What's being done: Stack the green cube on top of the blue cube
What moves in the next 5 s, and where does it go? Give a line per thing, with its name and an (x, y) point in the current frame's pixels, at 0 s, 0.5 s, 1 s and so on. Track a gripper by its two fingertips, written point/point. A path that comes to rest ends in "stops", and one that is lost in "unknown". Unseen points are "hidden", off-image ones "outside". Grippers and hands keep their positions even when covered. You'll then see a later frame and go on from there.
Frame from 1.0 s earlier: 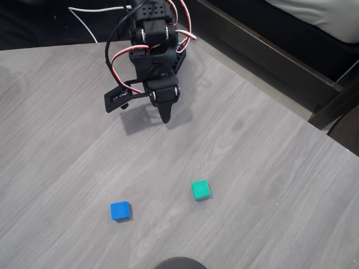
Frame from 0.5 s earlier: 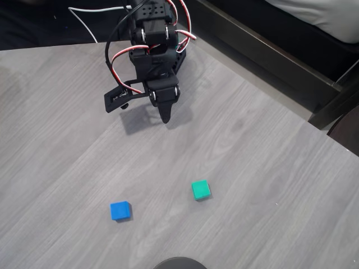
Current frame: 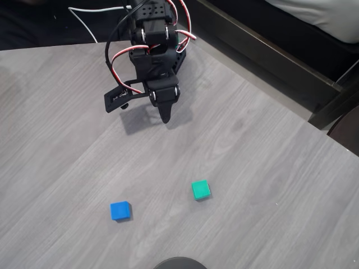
green cube: (201, 190) (201, 190) (201, 190) (201, 190) (201, 190) (201, 190) hidden hidden (113, 201) (111, 205) (118, 208)
gripper: (164, 121)/(164, 121) (164, 121)/(164, 121) (164, 121)/(164, 121) (175, 120)/(175, 120) (193, 147)/(196, 157) (203, 175)/(208, 201) (194, 180)/(196, 194) (159, 194)/(158, 205) (108, 195)/(106, 206) (112, 200)/(111, 211) (119, 202)/(118, 215)

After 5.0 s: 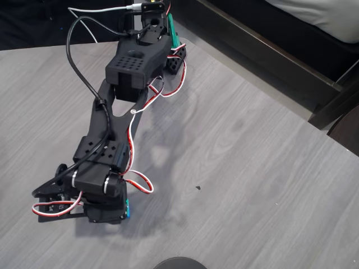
gripper: (119, 202)/(118, 215) (116, 203)/(116, 216) (115, 203)/(114, 228) (113, 203)/(112, 228) (107, 205)/(104, 232) (104, 197)/(102, 221) (151, 129)/(152, 133) (159, 118)/(159, 118) stops

